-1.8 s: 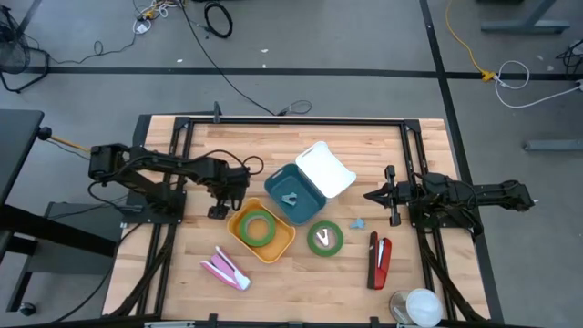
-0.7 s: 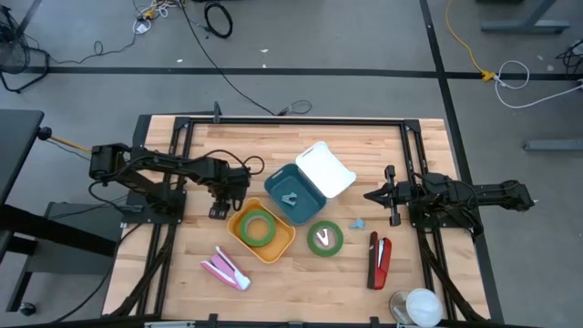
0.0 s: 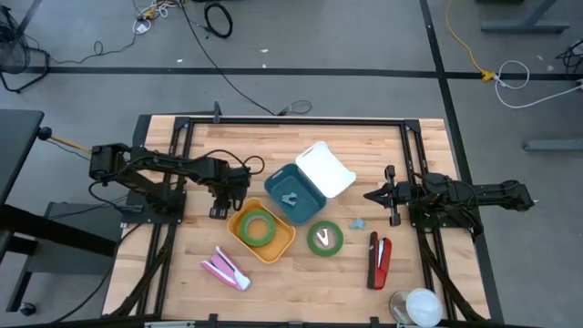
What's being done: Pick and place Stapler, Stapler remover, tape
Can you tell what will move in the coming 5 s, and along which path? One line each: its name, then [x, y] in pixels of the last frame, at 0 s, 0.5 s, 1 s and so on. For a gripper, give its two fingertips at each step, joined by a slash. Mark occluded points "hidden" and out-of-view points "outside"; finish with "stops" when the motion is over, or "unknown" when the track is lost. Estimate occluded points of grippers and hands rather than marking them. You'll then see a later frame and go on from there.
black staple remover: [237, 204] [237, 204] [244, 189] [251, 176] [258, 173] [265, 170] [272, 169] [278, 169] [284, 169] [288, 176] [289, 181]
robot's left gripper: [230, 197]/[229, 205] [230, 196]/[229, 203] [237, 184]/[236, 192] [249, 173]/[249, 181] [262, 164]/[262, 173] [269, 164]/[269, 172] [275, 162]/[275, 170] [287, 165]/[286, 174] [288, 165]/[287, 174] [293, 172]/[292, 180] [293, 177]/[292, 185]

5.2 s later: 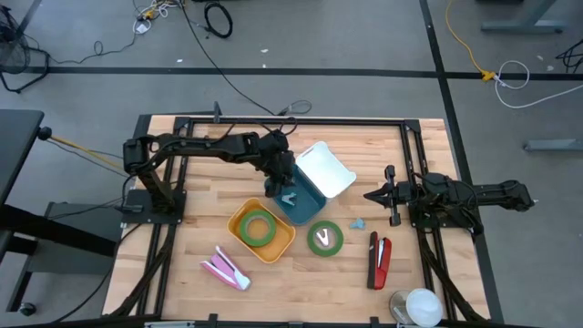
robot's left gripper: [293, 177]/[292, 185] [293, 173]/[292, 189] [290, 173]/[289, 191] [289, 164]/[289, 183] [284, 159]/[284, 176] [281, 156]/[281, 167] [280, 158]/[281, 166] [278, 157]/[278, 161] [276, 155]/[276, 157] [276, 156]/[276, 157] [273, 160]/[273, 160]

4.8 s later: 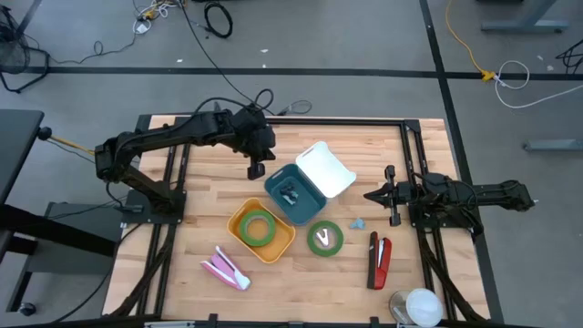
robot's left gripper: [274, 158]/[274, 159] [272, 164]/[272, 164] [260, 190]/[260, 190] [249, 227]/[249, 227] [236, 251]/[236, 251] [225, 273]/[224, 274] [228, 280]/[223, 285] [235, 271]/[220, 290] [238, 267]/[222, 289] [241, 265]/[225, 287] [243, 266]/[227, 287]

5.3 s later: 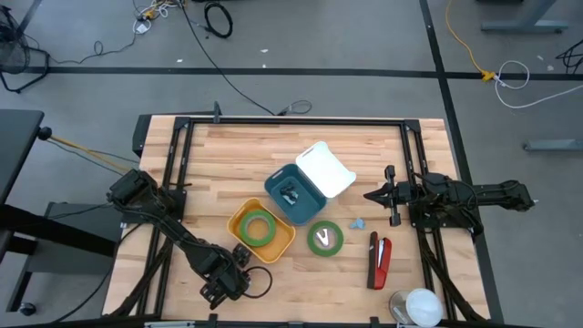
pink and white stapler: hidden hidden hidden hidden [255, 248] [274, 219] [286, 178] [292, 148] [300, 128] [309, 126] [310, 126]
robot's left gripper: [242, 267]/[227, 287] [240, 270]/[228, 286] [239, 272]/[227, 286] [248, 267]/[238, 282] [267, 248]/[258, 265] [286, 218]/[279, 237] [297, 167]/[295, 186] [297, 136]/[298, 154] [303, 119]/[306, 136] [312, 116]/[316, 134] [312, 117]/[316, 134]

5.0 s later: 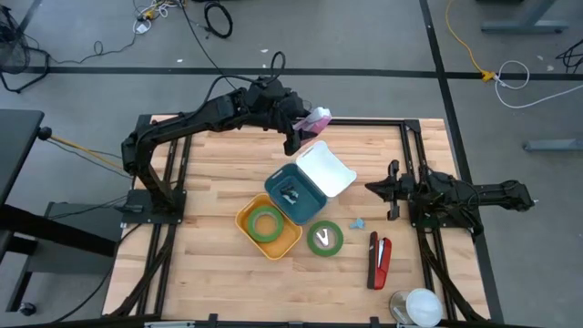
pink and white stapler: [310, 126] [310, 126] [312, 126] [315, 128] [316, 133] [317, 139] [318, 143] stops
robot's left gripper: [312, 117]/[316, 134] [312, 117]/[316, 134] [315, 115]/[319, 132] [319, 116]/[322, 133] [322, 122]/[323, 140] [322, 125]/[323, 142] [326, 132]/[324, 149] stops
robot's right gripper: [365, 186]/[365, 185] [372, 164]/[372, 163] [383, 153]/[383, 153] [374, 147]/[375, 145] [370, 146]/[374, 135] [360, 142]/[366, 127] [346, 142]/[350, 123] [340, 135]/[344, 119] [340, 146]/[342, 122] [333, 142]/[335, 119] [325, 143]/[328, 120]

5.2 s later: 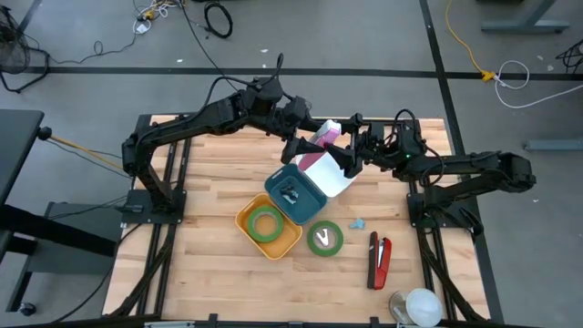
pink and white stapler: [319, 144] [319, 143] [318, 143] [318, 143] [319, 143] [319, 142] [321, 149] [324, 155] [325, 151] [325, 159] [325, 172]
robot's left gripper: [326, 132]/[324, 149] [325, 132]/[324, 149] [325, 132]/[324, 149] [325, 129]/[324, 149] [324, 126]/[323, 149] [307, 116]/[308, 139] [302, 109]/[305, 131] stops
robot's right gripper: [323, 143]/[325, 121] [324, 139]/[325, 123] [324, 139]/[325, 125] [325, 139]/[325, 125] [325, 138]/[326, 125] [325, 135]/[326, 122] [315, 142]/[320, 131] [318, 149]/[324, 139] [322, 138]/[328, 128] [315, 151]/[322, 142] [314, 164]/[321, 157]

